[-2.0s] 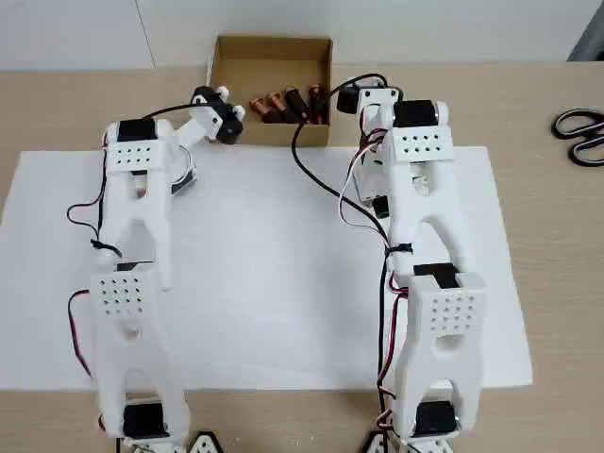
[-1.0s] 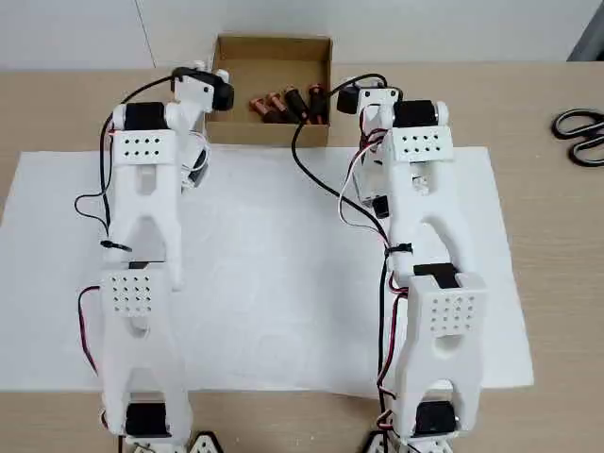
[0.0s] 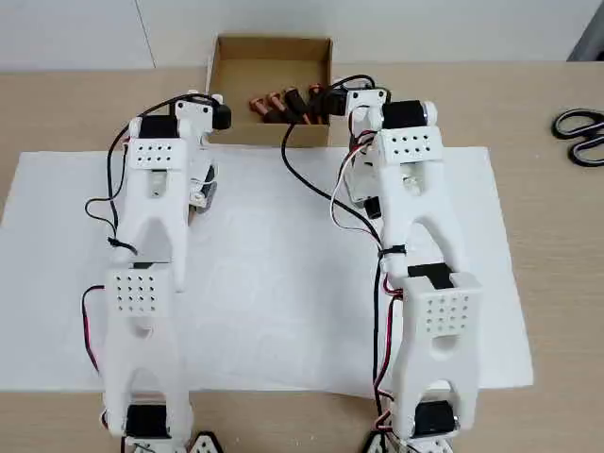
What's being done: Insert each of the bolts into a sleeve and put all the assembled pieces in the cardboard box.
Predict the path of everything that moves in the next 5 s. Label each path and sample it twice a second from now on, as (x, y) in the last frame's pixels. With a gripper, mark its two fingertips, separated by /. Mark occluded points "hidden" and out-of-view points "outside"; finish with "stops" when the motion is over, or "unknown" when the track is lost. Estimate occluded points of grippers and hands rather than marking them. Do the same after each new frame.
copper bolt: (190, 211) (174, 208) (159, 205) (157, 201) (164, 196) (177, 191) (214, 186) (243, 192) (257, 201) (262, 207) (264, 213)
left gripper: (184, 208)/(200, 210) (168, 200)/(184, 202) (153, 192)/(169, 194) (150, 191)/(167, 190) (157, 194)/(174, 190) (170, 195)/(188, 189) (206, 191)/(225, 185) (235, 196)/(255, 191) (249, 205)/(270, 200) (253, 210)/(274, 206) (255, 216)/(275, 213)
right gripper: (361, 206)/(381, 201) (369, 190)/(388, 185) (376, 174)/(394, 170) (364, 184)/(380, 179) (337, 212)/(354, 204) (311, 239)/(327, 229) (284, 261)/(300, 251) (278, 264)/(294, 254) (274, 272)/(290, 263) (273, 276)/(289, 266) (272, 277)/(288, 267)

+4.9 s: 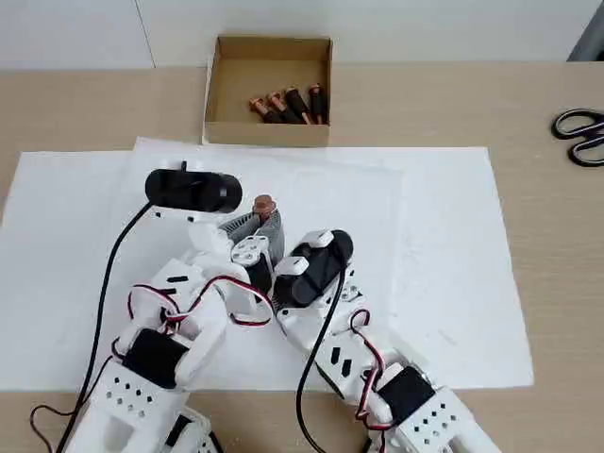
copper bolt: (264, 210) (261, 223) (261, 235) (262, 250) (269, 257) (282, 261) (281, 262) hidden (320, 148) hidden hidden
left gripper: (256, 214)/(276, 210) (253, 226)/(274, 222) (253, 238)/(275, 236) (253, 252)/(276, 251) (259, 258)/(280, 260) (258, 261)/(295, 260) (223, 238)/(275, 234) (176, 265)/(228, 257) (176, 269)/(227, 260) stops
right gripper: (272, 277)/(288, 267) (271, 277)/(287, 267) (270, 277)/(286, 267) (267, 277)/(283, 268) (268, 277)/(284, 267) (275, 270)/(292, 260) (272, 270)/(291, 260) (311, 253)/(328, 243) (309, 156)/(327, 146) (270, 86)/(287, 77) (249, 96)/(266, 88)

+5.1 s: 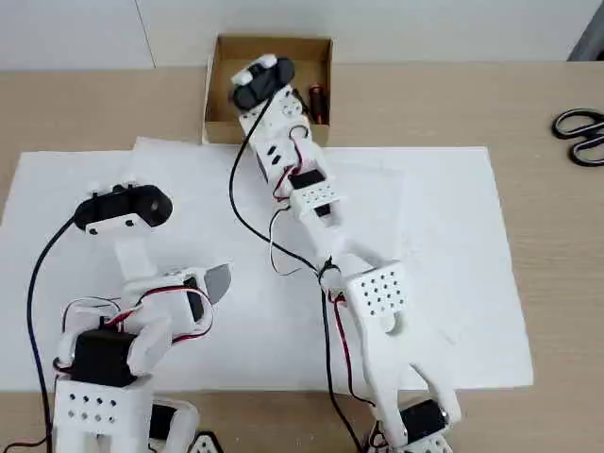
left gripper: (176, 271)/(228, 263) (176, 271)/(228, 263) (175, 270)/(228, 262) (174, 265)/(227, 255) (164, 257)/(218, 247) (130, 246)/(188, 241) (141, 243)/(196, 237) (158, 245)/(209, 242) (161, 251)/(211, 248) (165, 256)/(213, 254) (169, 261)/(215, 260)
right gripper: (244, 98)/(261, 90) (243, 108)/(261, 99) (239, 81)/(269, 66) (255, 11)/(290, 0) (303, 0)/(348, 0) (407, 29)/(473, 26) (467, 175)/(552, 156) (412, 251)/(473, 238) (405, 259)/(461, 249) (398, 267)/(450, 260) (391, 276)/(439, 272)

